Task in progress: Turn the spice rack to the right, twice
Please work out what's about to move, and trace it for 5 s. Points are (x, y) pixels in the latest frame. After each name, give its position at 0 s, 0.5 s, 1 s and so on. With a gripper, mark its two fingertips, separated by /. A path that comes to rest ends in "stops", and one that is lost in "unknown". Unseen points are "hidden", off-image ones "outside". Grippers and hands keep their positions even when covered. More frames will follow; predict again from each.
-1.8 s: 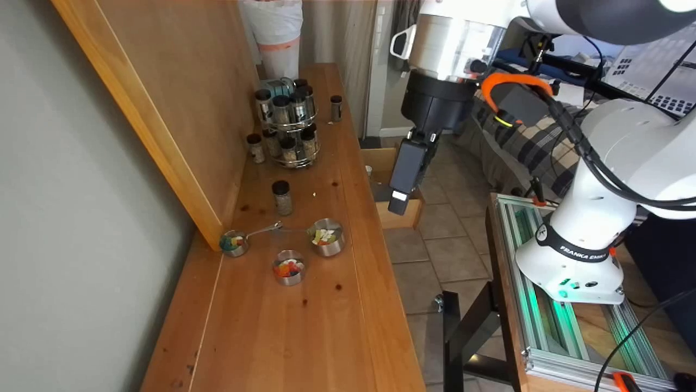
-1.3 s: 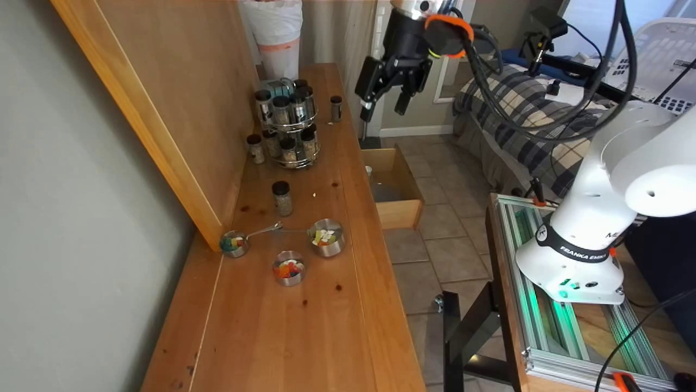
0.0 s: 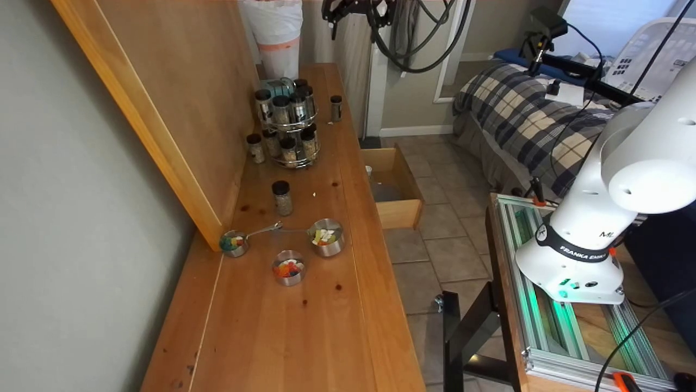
gripper: (371, 39)/(334, 36) (367, 39)/(332, 35) (344, 51)/(313, 46) (327, 51)/(298, 49) (308, 62)/(285, 62) (297, 71)/(280, 71) (292, 76)/(278, 76) (291, 80)/(284, 80) (289, 80)/(287, 80) (292, 80)/(290, 80) (298, 81)/(296, 80)

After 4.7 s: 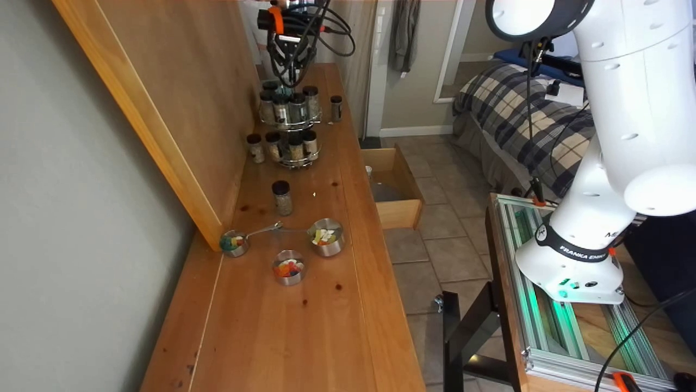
gripper: (294, 80)/(293, 80) (301, 82)/(300, 81) (300, 81)/(299, 81) (296, 82)/(295, 81) (297, 85)/(291, 77) (292, 66)/(281, 54) (300, 40)/(276, 28) (312, 43)/(281, 33) (309, 51)/(274, 45) (313, 52)/(280, 53) (302, 38)/(276, 46)

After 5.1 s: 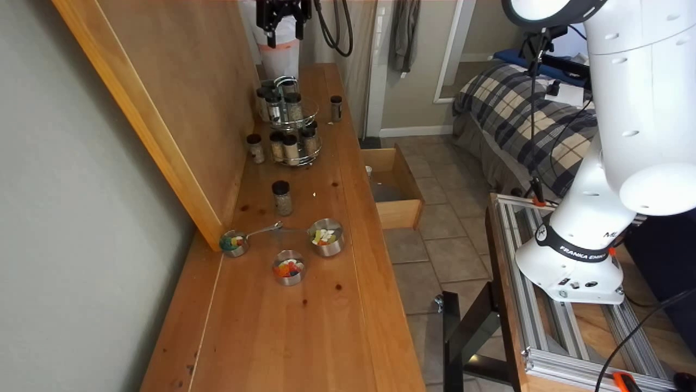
gripper: (298, 38)/(272, 46) (282, 52)/(265, 60) (286, 54)/(278, 63) (283, 54)/(278, 65) (283, 55)/(279, 66) (287, 66)/(291, 77) (290, 76)/(295, 85) (291, 76)/(297, 85) (294, 78)/(300, 86) (298, 82)/(301, 88) (299, 83)/(301, 87)

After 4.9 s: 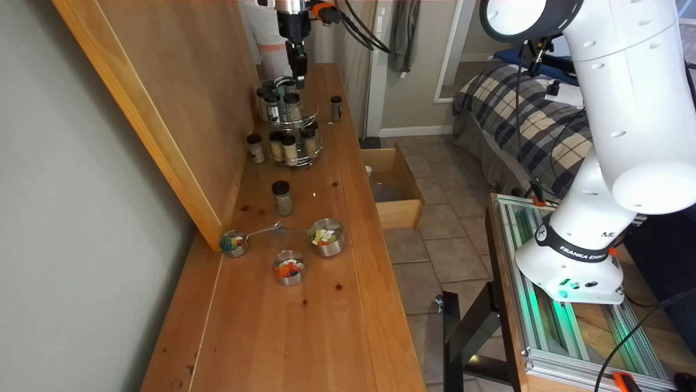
gripper: (298, 83)/(301, 88) (301, 85)/(301, 85) (303, 88)/(303, 88) (304, 91)/(304, 91) (300, 82)/(298, 87) (295, 71)/(291, 83) stops

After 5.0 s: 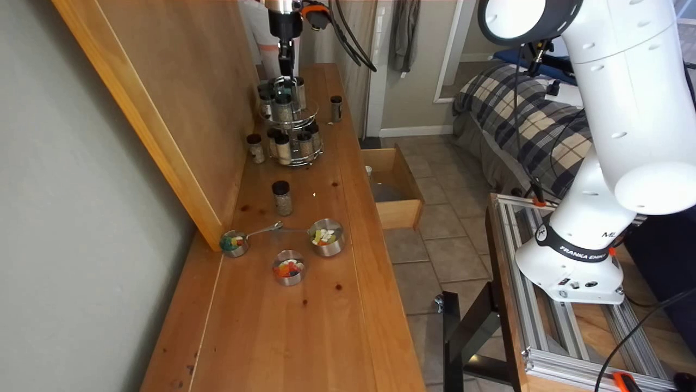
gripper: (290, 83)/(289, 87) (292, 86)/(292, 87) (292, 86)/(292, 87) (294, 86)/(293, 86) (293, 85)/(292, 85) (296, 88)/(290, 90) (300, 90)/(282, 96) (302, 82)/(277, 89) (302, 79)/(276, 86) (299, 82)/(272, 86) (294, 82)/(266, 83)

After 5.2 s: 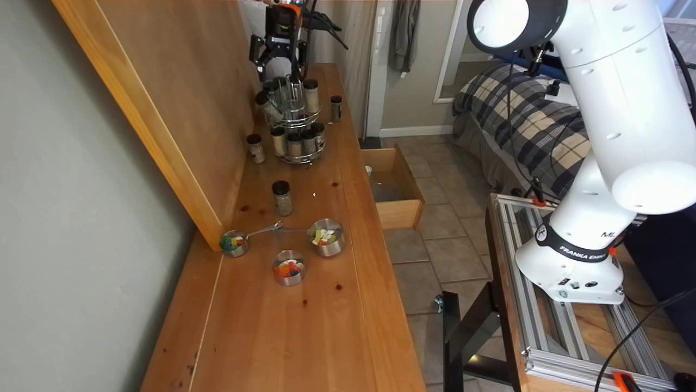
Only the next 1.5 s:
gripper: (293, 82)/(264, 82) (293, 80)/(264, 80) (298, 58)/(273, 65) (305, 39)/(288, 53)

